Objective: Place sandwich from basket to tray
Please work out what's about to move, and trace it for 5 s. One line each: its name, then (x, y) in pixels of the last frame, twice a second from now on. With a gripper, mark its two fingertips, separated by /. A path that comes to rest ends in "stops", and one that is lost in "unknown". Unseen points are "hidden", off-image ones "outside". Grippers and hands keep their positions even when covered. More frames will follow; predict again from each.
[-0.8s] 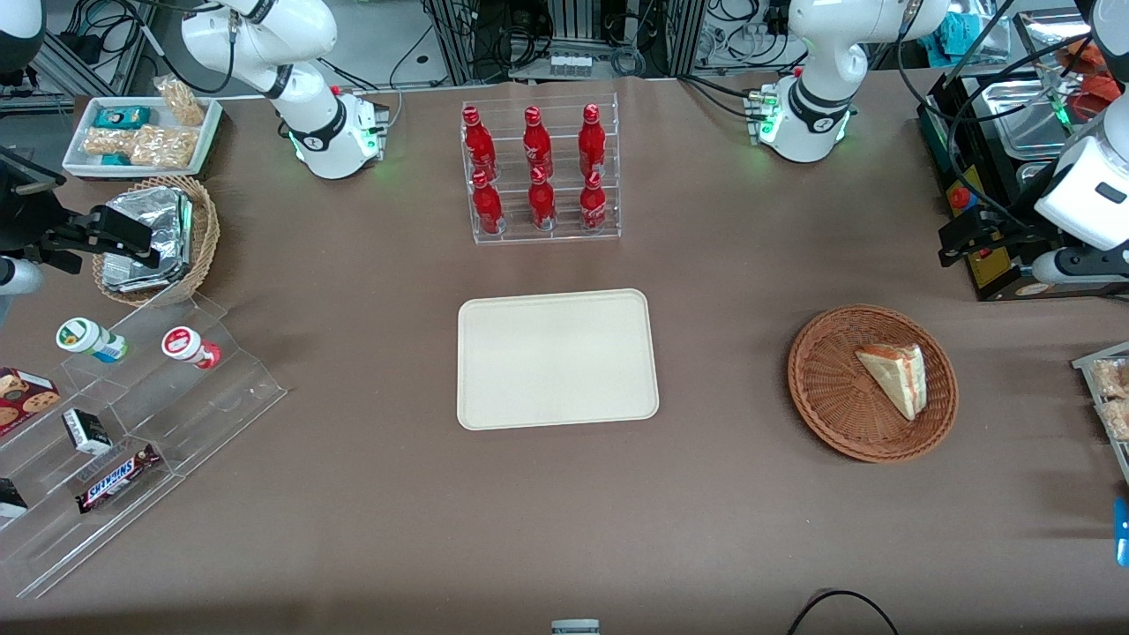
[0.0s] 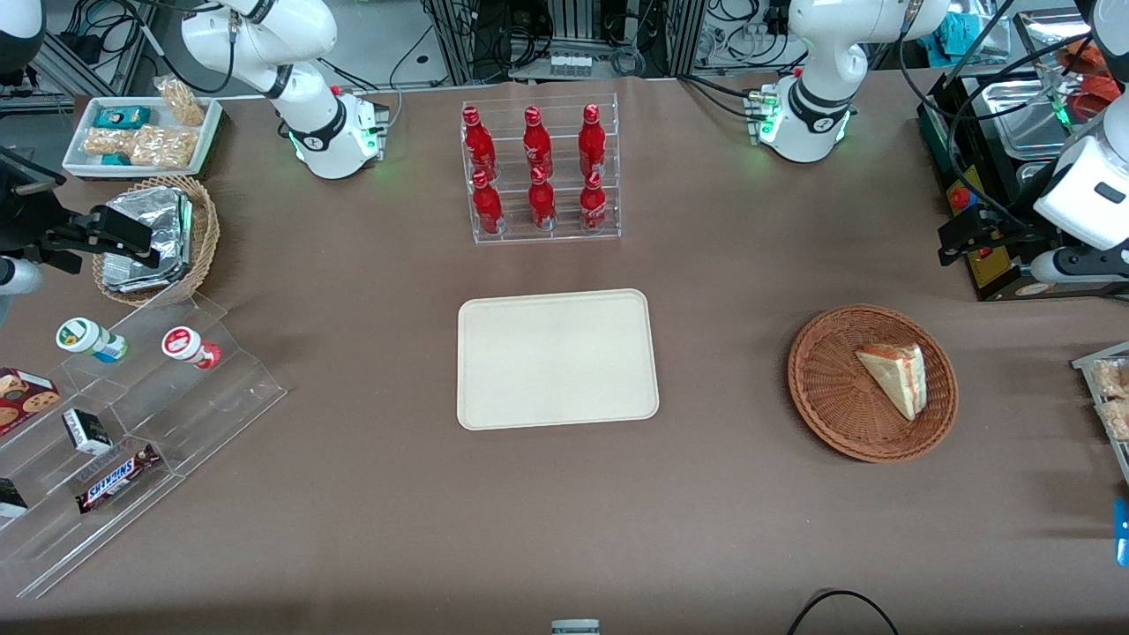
triangular sandwich: (896, 376) (896, 376) (896, 376) (896, 376) (896, 376) (896, 376) (886, 369) (731, 372) (636, 367) (566, 361) (556, 355)
gripper: (944, 259)/(1017, 256) (925, 269)/(995, 266) (900, 333)/(959, 329) (898, 353)/(950, 346) (904, 373)/(947, 350) (885, 377)/(911, 353) (886, 357)/(895, 351) (730, 349)/(738, 348) (605, 342)/(613, 341) (558, 340)/(566, 339) (541, 341)/(564, 337)

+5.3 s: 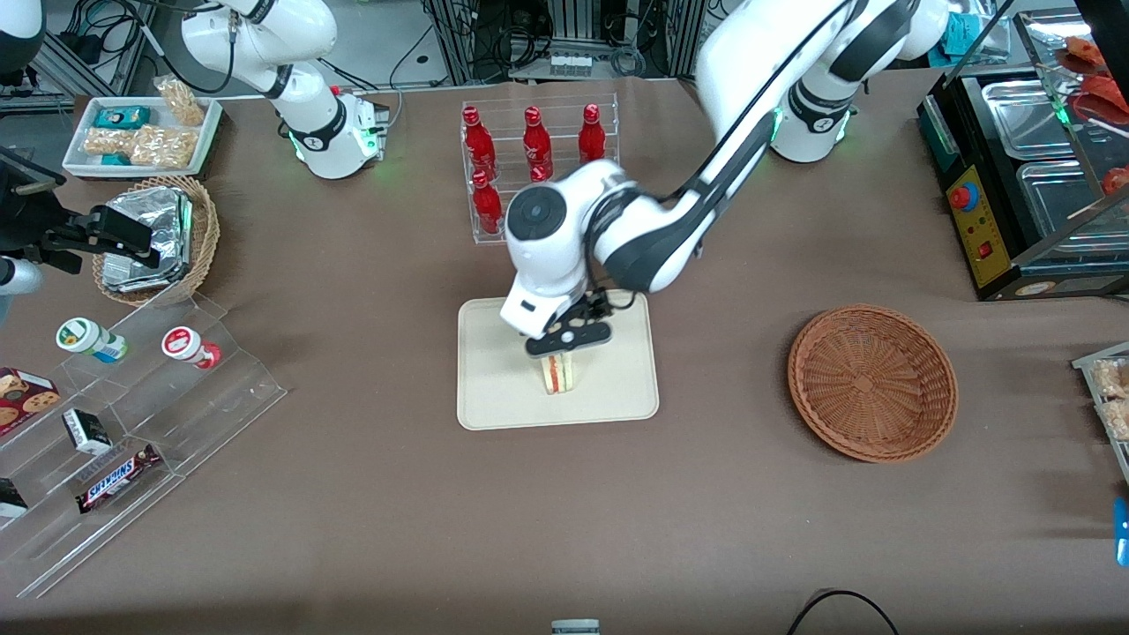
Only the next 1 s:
gripper: (544, 337)/(590, 327) (655, 343)/(709, 327) (766, 311)/(824, 303)

